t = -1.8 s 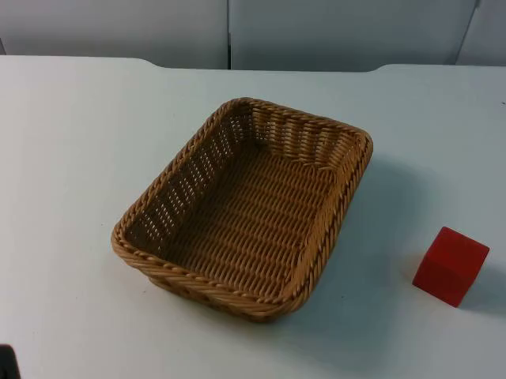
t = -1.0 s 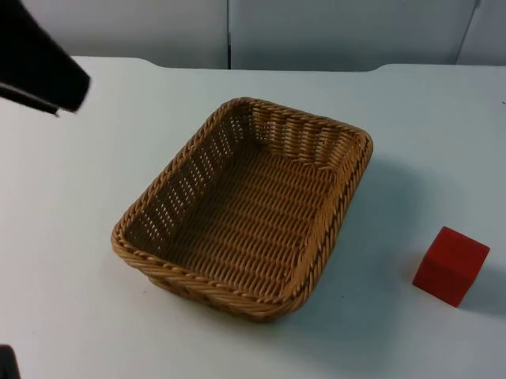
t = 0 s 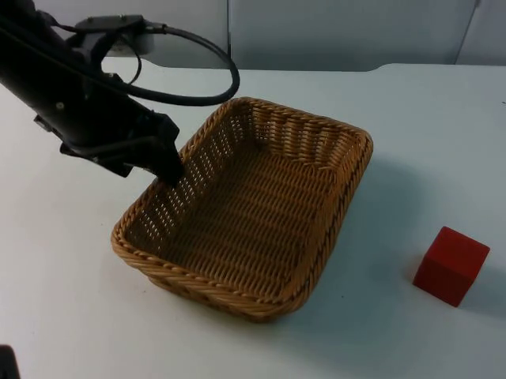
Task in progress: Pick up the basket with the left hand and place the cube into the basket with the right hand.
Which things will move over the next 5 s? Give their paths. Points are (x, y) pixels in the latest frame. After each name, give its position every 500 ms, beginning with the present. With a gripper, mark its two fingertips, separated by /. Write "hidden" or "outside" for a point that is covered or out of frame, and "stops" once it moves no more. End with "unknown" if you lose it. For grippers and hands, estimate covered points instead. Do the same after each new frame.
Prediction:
brown wicker basket: (244, 209) (244, 205) (244, 201) (229, 169) (217, 142) (213, 136) stops
left gripper: (176, 182)/(125, 174) (175, 185)/(140, 178) (173, 188)/(156, 181) (158, 160)/(142, 154) (145, 137)/(130, 131) (142, 132)/(128, 127) stops
right gripper: outside outside outside outside outside outside outside outside outside (450, 255)/(458, 237) (432, 294)/(462, 244)

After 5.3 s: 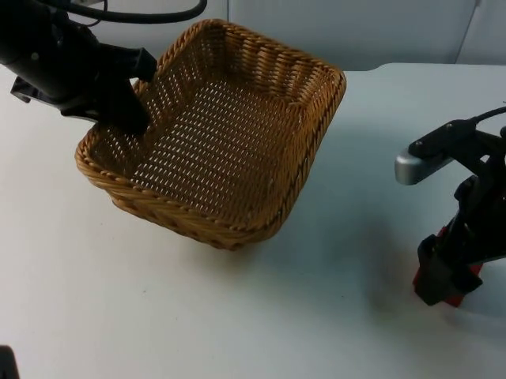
brown wicker basket: (213, 135) (213, 135) (213, 135) (210, 135) (210, 131) (220, 118) (231, 106) (254, 184) (255, 190) stops
red cube: (451, 267) (419, 153) (345, 58) (275, 114) (252, 146) (263, 128) (274, 111) (297, 186) (296, 191) stops
left gripper: (142, 132)/(127, 126) (142, 132)/(127, 126) (142, 132)/(127, 126) (140, 131)/(126, 126) (141, 127)/(126, 122) (150, 119)/(134, 115) (159, 111)/(142, 107) (195, 179)/(163, 183) (197, 129)/(145, 139) (181, 46)/(132, 50) outside
right gripper: (423, 298)/(462, 241) (398, 168)/(422, 135) (324, 73)/(346, 42) (258, 108)/(290, 76) (234, 114)/(281, 81) outside outside outside outside outside outside

